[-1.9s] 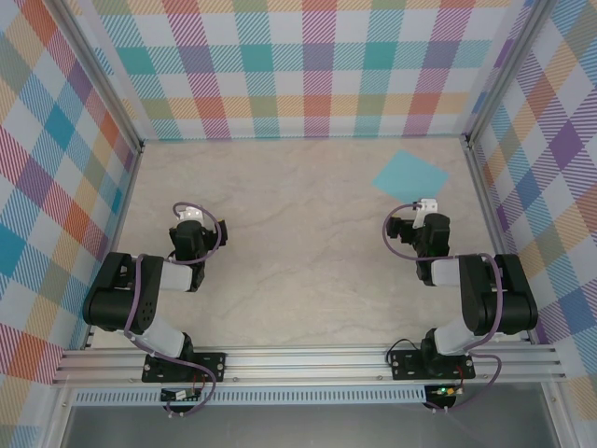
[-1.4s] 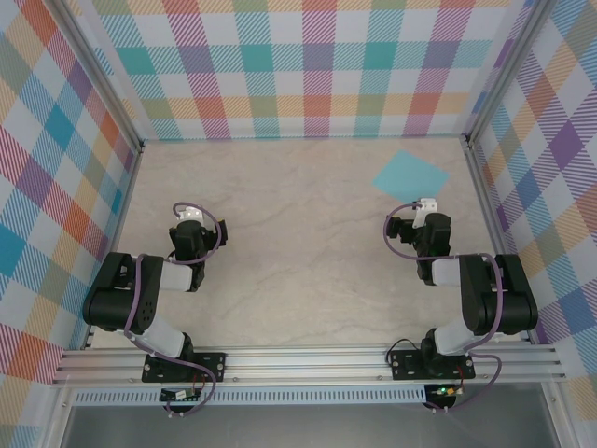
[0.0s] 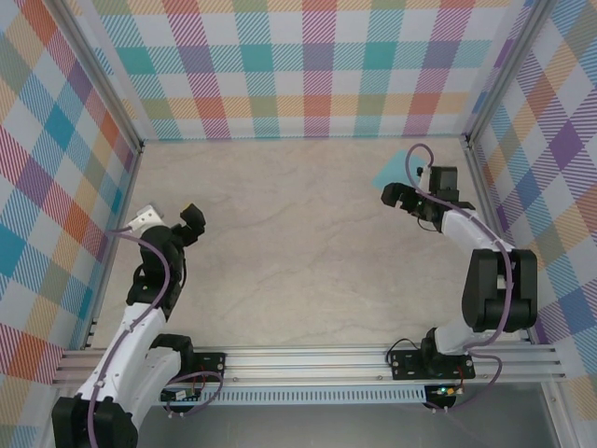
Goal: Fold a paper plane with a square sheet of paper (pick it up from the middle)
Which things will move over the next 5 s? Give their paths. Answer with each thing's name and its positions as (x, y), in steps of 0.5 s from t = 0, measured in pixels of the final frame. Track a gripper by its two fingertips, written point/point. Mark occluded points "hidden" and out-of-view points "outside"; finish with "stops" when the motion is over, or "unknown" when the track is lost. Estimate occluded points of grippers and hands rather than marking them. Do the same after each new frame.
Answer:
light blue square paper: (410, 177) (410, 177) (410, 177) (410, 177) (410, 181) (379, 201) (371, 205) (364, 218) (351, 240) (344, 255) (343, 256)
robot's left gripper: (160, 225)/(189, 207) (185, 239)/(212, 225) (196, 242)/(222, 228) (203, 249)/(228, 235) (207, 251)/(231, 236) (210, 254)/(234, 240) (223, 252)/(248, 239) (222, 255)/(249, 242) (224, 254)/(251, 243) (241, 255)/(268, 247) (248, 255)/(276, 247)
robot's right gripper: (387, 194)/(413, 204) (385, 171)/(407, 187) (387, 186)/(406, 207) (387, 185)/(407, 206) (393, 183)/(413, 204) (360, 206)/(380, 226) (351, 186)/(375, 202) (335, 195)/(358, 207) (320, 244)/(343, 248) (326, 253)/(353, 255) (334, 253)/(360, 257)

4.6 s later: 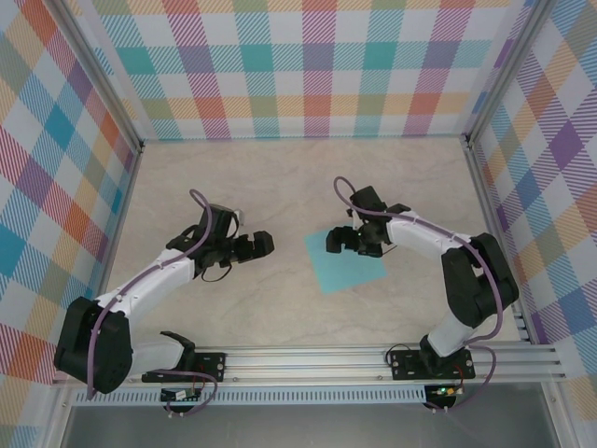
robot's right gripper: (331, 249)/(358, 252) (333, 253)/(358, 257) (327, 255)/(354, 257) (331, 248)/(360, 247) (328, 251)/(354, 256) (327, 255)/(354, 264) (320, 254)/(352, 252) (319, 262)/(350, 258) (322, 263)/(350, 261) (323, 263)/(346, 261) (317, 262)/(349, 261)

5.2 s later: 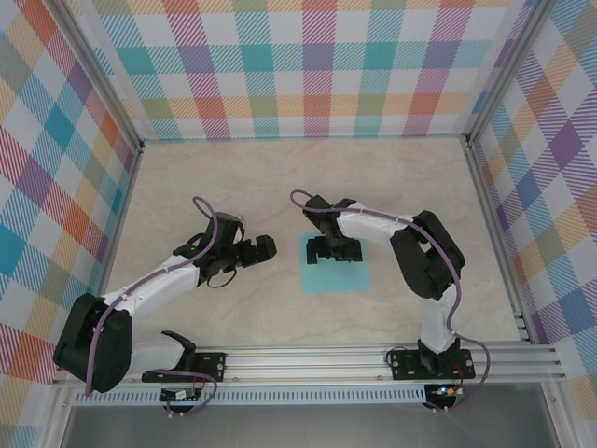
light blue square paper: (334, 262) (334, 262) (334, 262) (331, 258) (325, 250) (317, 250) (327, 255) stops
robot's left gripper: (245, 258)/(272, 249) (245, 258)/(272, 249) (244, 259)/(272, 250) (243, 258)/(271, 250) (242, 259)/(270, 251) (241, 260)/(270, 251) (254, 256)/(279, 247) (262, 258)/(286, 249) (289, 255)/(304, 248) (312, 258)/(320, 254) (330, 249)/(330, 249)
robot's right gripper: (317, 263)/(348, 261) (319, 263)/(343, 262) (321, 262)/(340, 261) (328, 261)/(338, 260) (321, 249)/(328, 249) (319, 247)/(327, 250) (329, 255)/(340, 260) (329, 255)/(340, 260) (329, 257)/(340, 262) (330, 256)/(342, 261) (342, 252)/(358, 261)

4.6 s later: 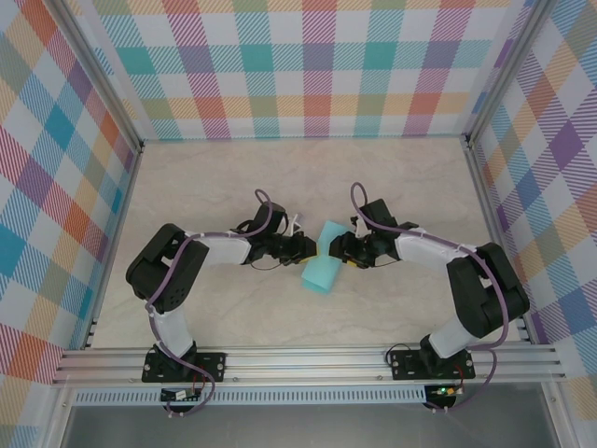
robot's left gripper: (318, 256)/(320, 254) (335, 253)/(335, 253) (339, 260)/(339, 260) (320, 252)/(320, 252) (318, 253)/(318, 253) (320, 252)/(320, 252) (318, 253)/(320, 252) (307, 251)/(321, 247) (302, 252)/(319, 247) (303, 257)/(318, 253) (316, 251)/(317, 251)
robot's right gripper: (331, 254)/(343, 260) (348, 249)/(364, 259) (359, 255)/(378, 266) (349, 254)/(366, 266) (345, 255)/(360, 267) (335, 257)/(347, 266) (336, 258)/(347, 265) (336, 261)/(349, 268) (335, 258)/(347, 265) (333, 257)/(346, 263) (332, 254)/(347, 261)

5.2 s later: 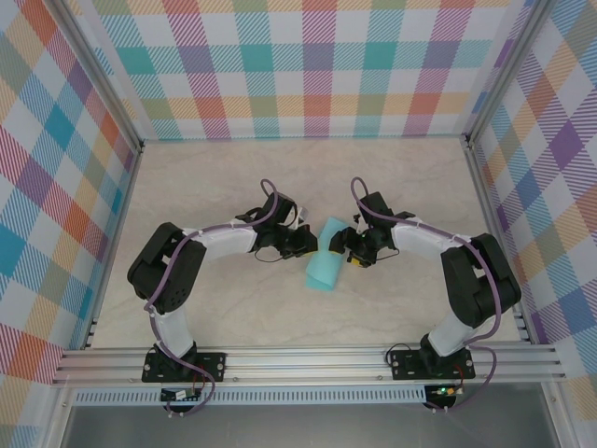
robot's left gripper: (317, 250)/(318, 249) (314, 255)/(317, 253) (297, 251)/(308, 247) (290, 243)/(302, 240) (289, 243)/(301, 239) (289, 244)/(301, 240) (305, 246)/(305, 246) (313, 250)/(313, 250) (318, 251)/(318, 251) stops

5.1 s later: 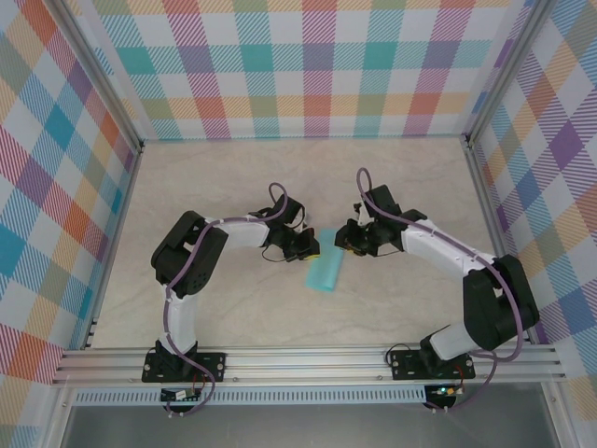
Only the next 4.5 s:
robot's right gripper: (335, 245)/(340, 247) (332, 255)/(332, 255) (333, 260)/(333, 260) (333, 263)/(333, 263) (336, 269)/(336, 269) (336, 264)/(336, 264) (336, 276)/(336, 276) (333, 272)/(333, 272) (332, 280)/(332, 280) (330, 279)/(330, 279)

